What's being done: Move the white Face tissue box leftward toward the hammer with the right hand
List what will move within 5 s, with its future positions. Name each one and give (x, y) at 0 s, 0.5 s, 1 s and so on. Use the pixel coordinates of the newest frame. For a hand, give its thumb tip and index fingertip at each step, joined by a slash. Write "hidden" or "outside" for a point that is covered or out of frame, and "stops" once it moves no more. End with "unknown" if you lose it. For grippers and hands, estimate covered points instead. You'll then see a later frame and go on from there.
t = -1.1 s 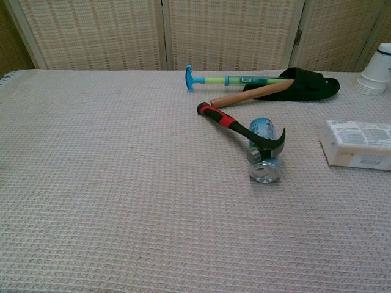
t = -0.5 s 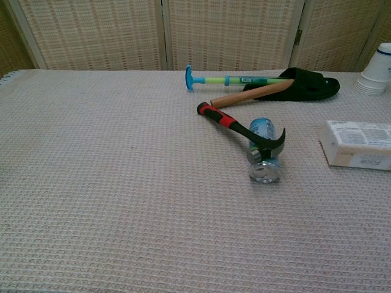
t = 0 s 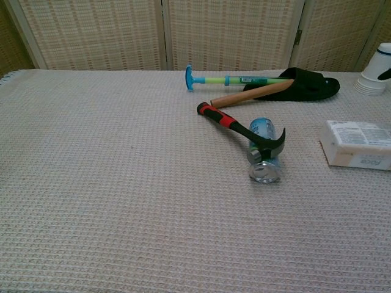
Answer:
white and peach Face tissue pack: (363, 145) (363, 145) (363, 145) (368, 151) (357, 120) (371, 94) (360, 121) (364, 136) (368, 138) stops
black five-fingered robot hand: (390, 131)/(378, 78) (371, 158)/(342, 104) (362, 167)/(333, 116) (357, 165)/(339, 127) (346, 128)/(344, 89) (375, 93)/(377, 61) (366, 118)/(369, 88) (372, 137)/(374, 101) (373, 155)/(379, 106) (383, 153)/(380, 97) (390, 132)/(374, 74)

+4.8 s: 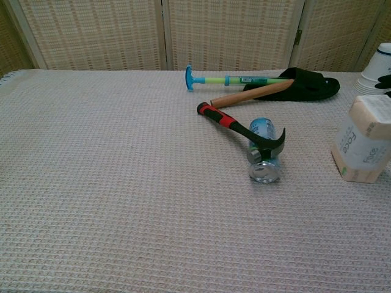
white and peach Face tissue pack: (368, 138) (368, 138) (368, 138) (368, 138) (359, 119) (342, 100) (334, 117) (331, 130) (339, 139) stops
black five-fingered robot hand: (390, 143)/(375, 86) (390, 116)/(371, 55) (390, 122)/(368, 65) (389, 134)/(353, 83) (377, 116)/(355, 73) (365, 97)/(355, 62) (358, 115)/(348, 83) (357, 133)/(347, 101) (366, 149)/(355, 116) (368, 157)/(358, 119) (374, 152)/(356, 106)

